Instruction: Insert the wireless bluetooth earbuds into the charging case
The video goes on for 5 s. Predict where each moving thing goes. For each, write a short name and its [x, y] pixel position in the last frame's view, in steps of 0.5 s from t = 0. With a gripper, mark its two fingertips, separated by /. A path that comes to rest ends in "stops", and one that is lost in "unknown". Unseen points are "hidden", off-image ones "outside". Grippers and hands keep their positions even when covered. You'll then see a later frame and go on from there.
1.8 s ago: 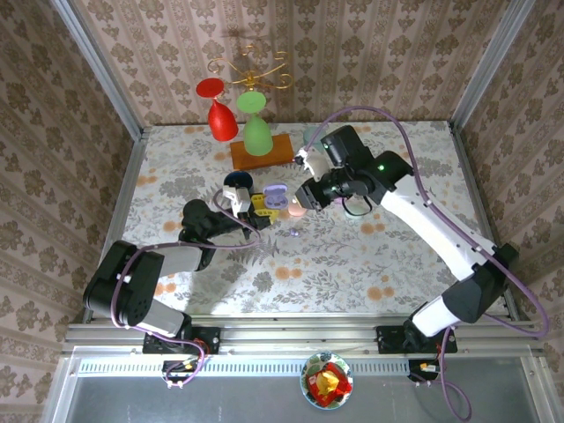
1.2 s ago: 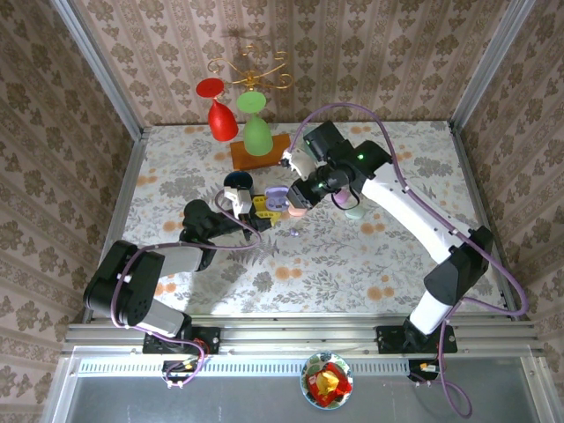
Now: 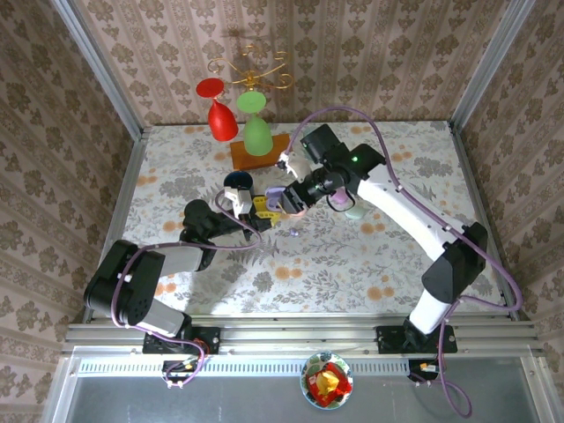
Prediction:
purple charging case: [277, 198] [263, 192] [230, 174] [209, 168] stops
purple earbud: [279, 205] [268, 196] [234, 177] [214, 172] stops
robot's left gripper: [277, 204]/[279, 212] [264, 197]/[268, 204] [232, 179]/[238, 185] [211, 174]/[218, 178] stops
robot's right gripper: [282, 206]/[290, 199] [310, 200]/[321, 199] [295, 224]/[308, 222] [289, 230]/[299, 227] [295, 233]/[299, 231] [315, 248]/[319, 244] [312, 250]/[325, 241] [310, 244]/[322, 237] [313, 244]/[320, 239] [314, 248]/[320, 243] [317, 249]/[322, 245]

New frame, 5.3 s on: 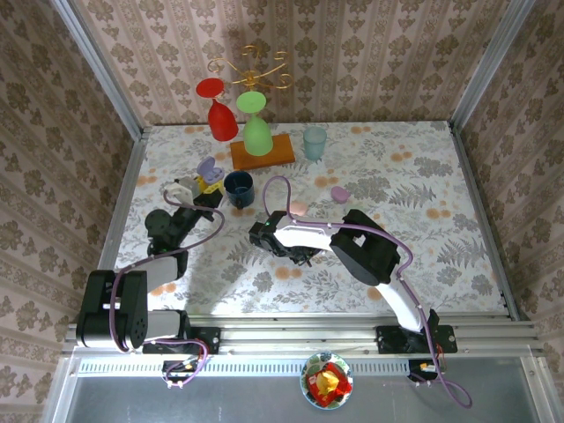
purple charging case: [210, 170] [228, 176] [248, 186] [269, 195] [276, 195] [277, 195] [278, 195] [280, 198] [281, 201] [279, 200] [278, 195]
purple earbud: [215, 174] [233, 181] [252, 190] [271, 199] hidden hidden hidden [277, 204] [277, 206] [274, 203] hidden
robot's left gripper: [212, 177]/[219, 180] [224, 181]/[231, 186] [248, 191]/[254, 197] [269, 199]/[275, 206] [278, 199]/[283, 206] [277, 197]/[282, 204] [277, 197]/[283, 203] [278, 200]/[283, 207] [280, 203]/[284, 211] [278, 202]/[283, 209] [275, 194]/[280, 202]
robot's right gripper: [318, 248]/[321, 246] [319, 239]/[323, 237] [309, 211]/[314, 210] [288, 196]/[292, 196] [274, 195]/[277, 195] [273, 196]/[277, 195] [272, 195]/[286, 194] [285, 188]/[301, 185] [276, 176]/[293, 173] [277, 191]/[292, 188] [285, 198]/[302, 195]

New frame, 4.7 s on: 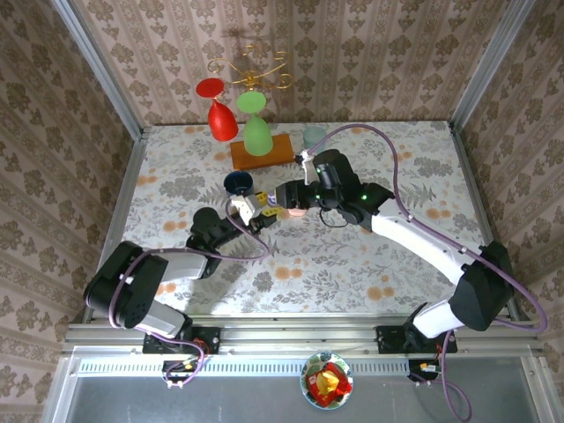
purple charging case: [278, 197] [278, 193] [279, 189] [289, 192] [300, 198] [309, 208] [314, 224] [317, 234] stops
robot's left gripper: [276, 197]/[281, 205] [274, 193]/[279, 201] [278, 187]/[284, 195] [280, 188]/[285, 196] [273, 189]/[287, 210] [280, 215]/[292, 242] [281, 218]/[292, 247] [236, 185]/[262, 207] [178, 197]/[210, 203] [171, 201]/[201, 202] [170, 200]/[201, 201]
robot's right gripper: [278, 192]/[292, 189] [289, 189]/[309, 188] [283, 184]/[293, 193] [284, 186]/[286, 190] [296, 187]/[299, 190] [314, 213]/[318, 217] [316, 225]/[327, 234] [356, 190]/[383, 196] [384, 194]/[415, 198] [376, 194]/[406, 194] [376, 193]/[406, 193]

